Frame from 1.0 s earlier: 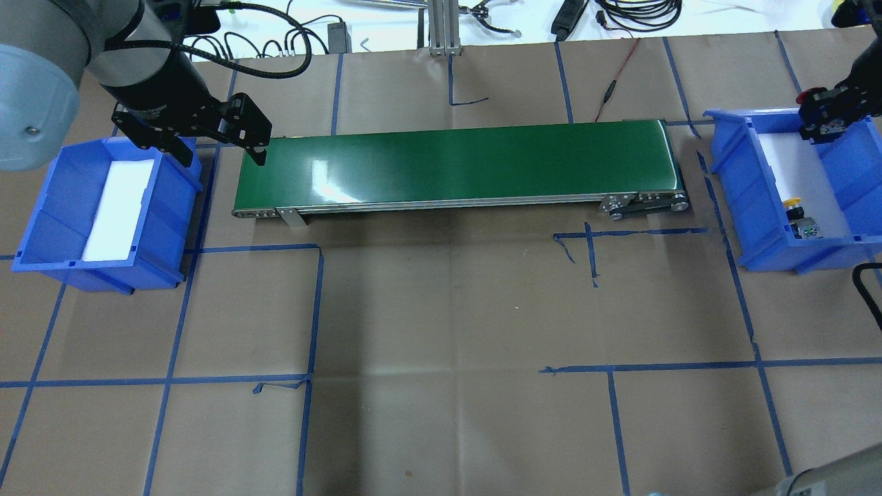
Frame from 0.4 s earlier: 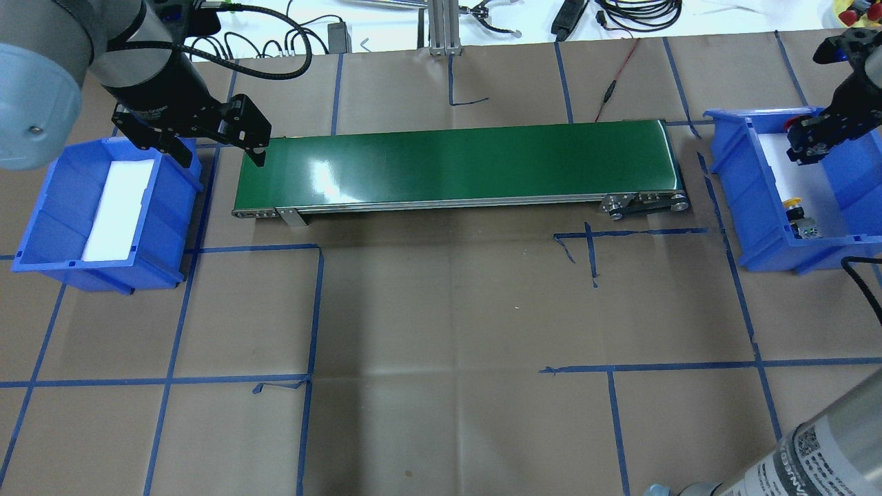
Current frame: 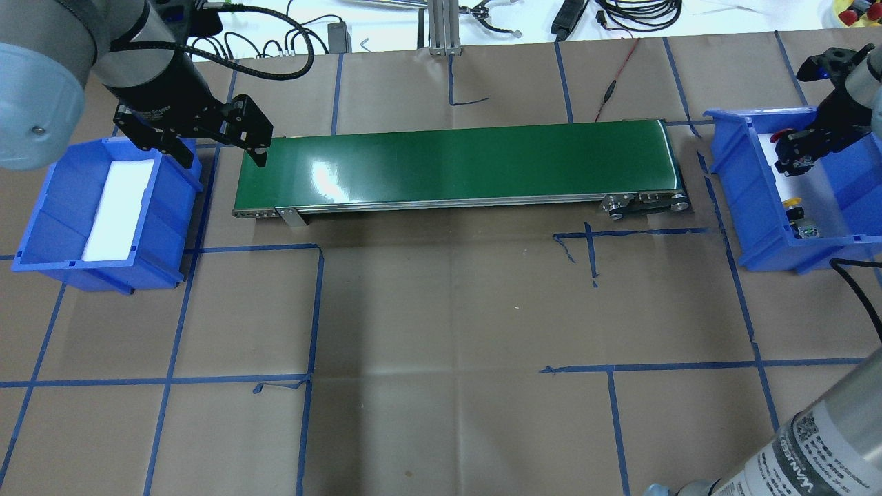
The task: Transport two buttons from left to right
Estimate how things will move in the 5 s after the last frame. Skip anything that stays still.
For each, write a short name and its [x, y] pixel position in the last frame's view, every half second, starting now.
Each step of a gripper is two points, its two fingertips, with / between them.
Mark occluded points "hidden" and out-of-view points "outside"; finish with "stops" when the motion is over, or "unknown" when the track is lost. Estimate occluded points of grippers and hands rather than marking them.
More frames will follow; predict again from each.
robot's right gripper: [780, 168]/[800, 165] [774, 175]/[794, 172] [769, 177]/[791, 173] [767, 164]/[809, 157] [791, 129]/[843, 118] [809, 94]/[872, 78] [751, 95]/[823, 96] [657, 123]/[734, 124] [609, 151]/[683, 151] stops

